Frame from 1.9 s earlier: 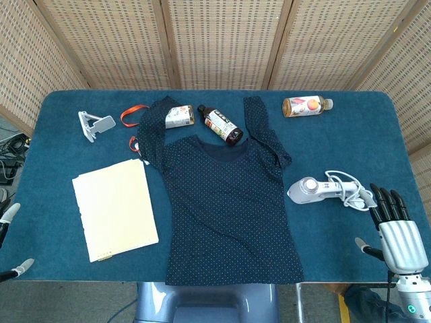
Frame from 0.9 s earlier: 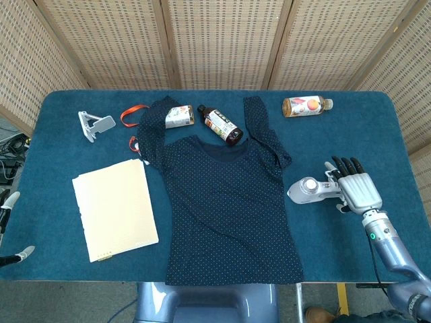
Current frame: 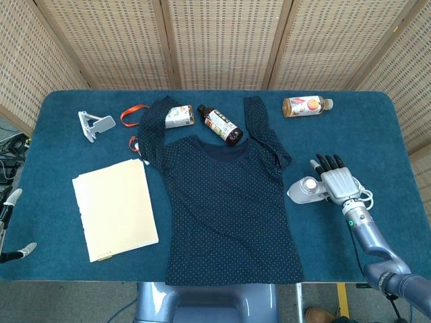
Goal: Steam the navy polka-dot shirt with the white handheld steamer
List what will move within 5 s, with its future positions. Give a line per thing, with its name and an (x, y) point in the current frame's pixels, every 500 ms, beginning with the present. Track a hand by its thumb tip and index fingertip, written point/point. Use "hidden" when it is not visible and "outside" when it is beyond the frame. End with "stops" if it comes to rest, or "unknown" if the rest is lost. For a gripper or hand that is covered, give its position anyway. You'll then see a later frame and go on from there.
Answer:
white handheld steamer: (326, 190) (322, 187) (321, 182) (315, 171) (290, 151) (234, 180) (228, 207) (238, 211) (262, 202) (267, 202) (252, 214)
left five-fingered robot hand: (36, 244)/(21, 190) (34, 243)/(20, 189) (36, 242)/(22, 188) (38, 243)/(24, 189) (36, 242)/(21, 188) (34, 241)/(18, 187) (34, 241)/(18, 187) (38, 241)/(24, 188) (41, 241)/(27, 188) stops
right five-fingered robot hand: (325, 197)/(311, 161) (319, 192)/(305, 158) (319, 188)/(310, 169) (318, 178)/(310, 159) (295, 159)/(279, 138) (235, 186)/(220, 168) (226, 212)/(211, 199) (238, 216)/(223, 202) (267, 210)/(251, 195) (272, 210)/(257, 196) (255, 221)/(239, 207)

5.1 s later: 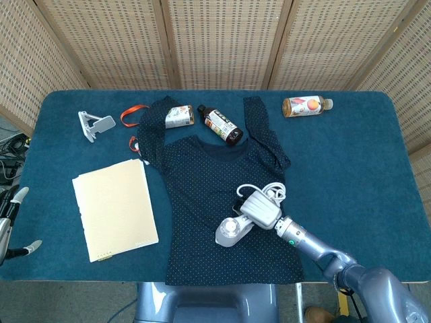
white handheld steamer: (248, 217) (238, 231) (255, 213) (265, 204) (252, 212) (240, 230) (249, 222) (263, 207) (260, 209) (244, 225) (244, 229)
right five-fingered robot hand: (251, 224)/(234, 211) (238, 240)/(221, 229) (257, 222)/(240, 209) (267, 213)/(252, 199) (253, 222)/(236, 208) (239, 239)/(221, 229) (249, 231)/(233, 219) (265, 216)/(249, 202) (260, 218)/(244, 205) (243, 233)/(225, 222) (244, 237)/(227, 227)

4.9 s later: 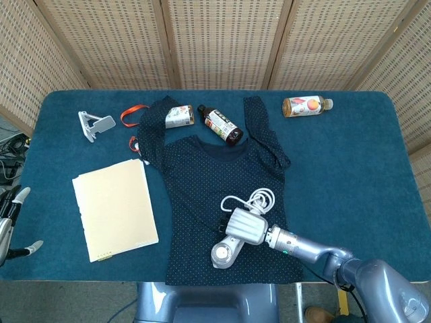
white handheld steamer: (239, 232) (266, 215) (281, 207) (263, 229) (261, 242) (276, 225) (276, 211) (272, 188) (306, 166) (323, 176) (323, 180)
left five-fingered robot hand: (42, 241)/(30, 188) (46, 242)/(34, 188) (47, 243)/(36, 190) (46, 242)/(34, 189) (46, 243)/(35, 190) (48, 243)/(37, 190) (48, 243)/(37, 190) (45, 243)/(34, 190) (45, 243)/(34, 189) (48, 244)/(38, 191) (49, 245)/(38, 192)
right five-fingered robot hand: (238, 240)/(221, 231) (267, 223)/(252, 211) (284, 215)/(268, 202) (261, 238)/(244, 227) (258, 251)/(240, 241) (276, 233)/(260, 221) (277, 218)/(262, 203) (275, 194)/(259, 178) (308, 173)/(295, 153) (324, 182)/(308, 152) (325, 193)/(306, 157)

